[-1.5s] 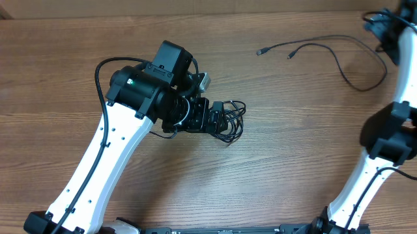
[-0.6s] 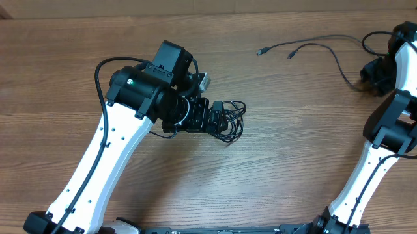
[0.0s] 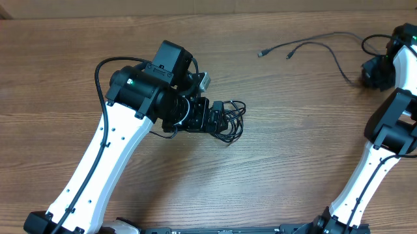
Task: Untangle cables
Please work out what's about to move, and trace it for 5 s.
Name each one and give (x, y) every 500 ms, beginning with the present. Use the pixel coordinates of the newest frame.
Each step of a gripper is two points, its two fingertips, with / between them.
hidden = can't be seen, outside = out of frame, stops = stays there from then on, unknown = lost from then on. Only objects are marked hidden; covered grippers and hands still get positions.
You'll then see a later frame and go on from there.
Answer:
thin black cable: (335, 53) (335, 47) (335, 41) (336, 38) (337, 38) (339, 38) (331, 31) (327, 32) stops
robot's left gripper: (193, 126)/(227, 126) (194, 124)/(228, 124) (194, 125)/(228, 125) (193, 127)/(227, 127) (193, 127)/(227, 127) (191, 127)/(225, 127) (191, 127)/(225, 127) (191, 127)/(225, 127) (174, 121)/(208, 114) (154, 120)/(187, 107) (154, 119)/(187, 107)
robot's right gripper: (367, 81)/(369, 82) (381, 23)/(381, 23) (376, 6)/(389, 32) (335, 42)/(352, 62) (316, 57)/(328, 64) (320, 60)/(321, 61) (315, 7)/(316, 7) (307, 14)/(321, 36) (320, 23)/(340, 46) (341, 21)/(370, 44) (289, 99)/(323, 112)

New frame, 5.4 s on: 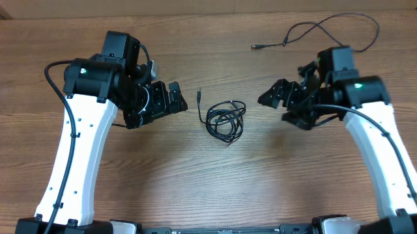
long black USB cable: (226, 120) (226, 120) (224, 121) (215, 116) (209, 91) (206, 68) (217, 56) (245, 49) (271, 43) (285, 46) (285, 47)
black cable with silver plug: (222, 121) (222, 121) (221, 122) (213, 125) (206, 115) (200, 107) (208, 104) (227, 104) (246, 102) (261, 96) (261, 96)
robot's left gripper: (154, 119)/(187, 107) (156, 119)/(189, 107) (156, 119)/(189, 108) (157, 120)/(190, 108) (157, 119)/(190, 108) (157, 119)/(190, 109) (158, 119)/(191, 110) (162, 119)/(196, 113) (162, 118)/(196, 112) (182, 110)/(215, 114) (211, 93)/(236, 88)
robot's right gripper: (260, 106)/(280, 119) (244, 110)/(256, 121) (238, 115)/(240, 117) (225, 112)/(225, 112) (206, 76)/(206, 76) (214, 44)/(214, 44) (215, 21)/(215, 21) outside outside outside outside

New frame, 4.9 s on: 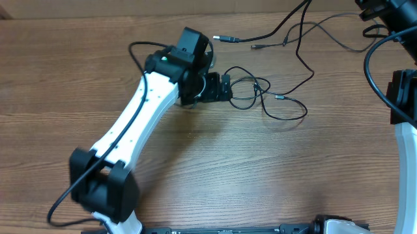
long black USB cable: (285, 47) (285, 47) (316, 64) (347, 81) (356, 86) (331, 87) (310, 94) (298, 98) stops
black cable with silver plug: (261, 96) (261, 96) (221, 101) (181, 106) (163, 110) (173, 110) (175, 110) (175, 110) (174, 111) (173, 112) (172, 113)
robot's left gripper: (204, 97)/(233, 94) (218, 98)/(238, 89) (227, 97)/(227, 97) (168, 85)/(168, 85) (143, 96)/(143, 96) (151, 96)/(151, 96) stops
robot's right gripper: outside outside outside (403, 5)/(403, 5) (384, 25)/(384, 25) (330, 24)/(330, 24) (308, 49)/(322, 58) (316, 61)/(339, 80) (316, 86)/(342, 104) (313, 99)/(332, 115) (319, 104)/(324, 109)

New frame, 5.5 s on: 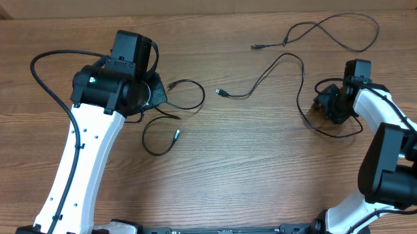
long black USB cable: (298, 98) (298, 98) (298, 98) (298, 98) (298, 98) (298, 97) (304, 87) (309, 77) (313, 70) stops
robot's right gripper: (317, 102)/(328, 113) (322, 108)/(322, 108) (357, 26)/(357, 26) (325, 78)/(343, 90) (315, 103)/(327, 112) (321, 105)/(321, 105) (363, 14)/(363, 14) outside (370, 22)/(383, 27) (281, 65)/(301, 72) (250, 80)/(265, 85)

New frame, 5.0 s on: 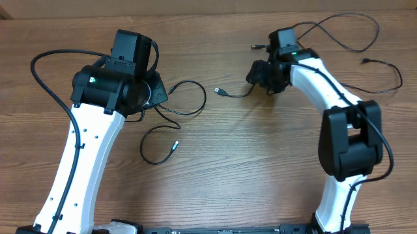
long black USB cable: (313, 72) (313, 72) (313, 71) (318, 69) (329, 66) (340, 62) (335, 65) (326, 68) (326, 68) (326, 68) (331, 64)
robot's right gripper: (250, 81)/(265, 85) (253, 82)/(260, 84) (255, 84)/(260, 86) (262, 69)/(262, 69) (293, 35)/(293, 35) (328, 40)/(328, 40) (311, 70)/(321, 66) (298, 68)/(313, 67) (285, 95)/(298, 95) (288, 109)/(303, 110) (312, 97)/(312, 97)

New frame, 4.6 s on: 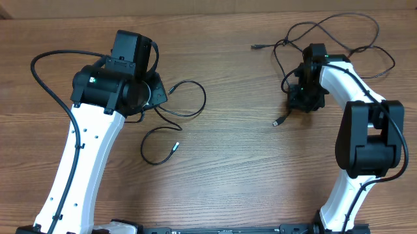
long black USB cable: (326, 68) (333, 63) (330, 56) (321, 57) (319, 57) (319, 57) (319, 57) (319, 57) (323, 54) (335, 45) (347, 45)
robot's right gripper: (292, 108)/(300, 108) (317, 84)/(317, 84) (317, 53)/(319, 52) (293, 64)/(323, 55) (264, 59)/(288, 58) (269, 73)/(294, 72) (274, 72)/(286, 72) (272, 71)/(291, 72) (280, 74)/(280, 74) (310, 39)/(310, 39) (338, 59)/(338, 59)

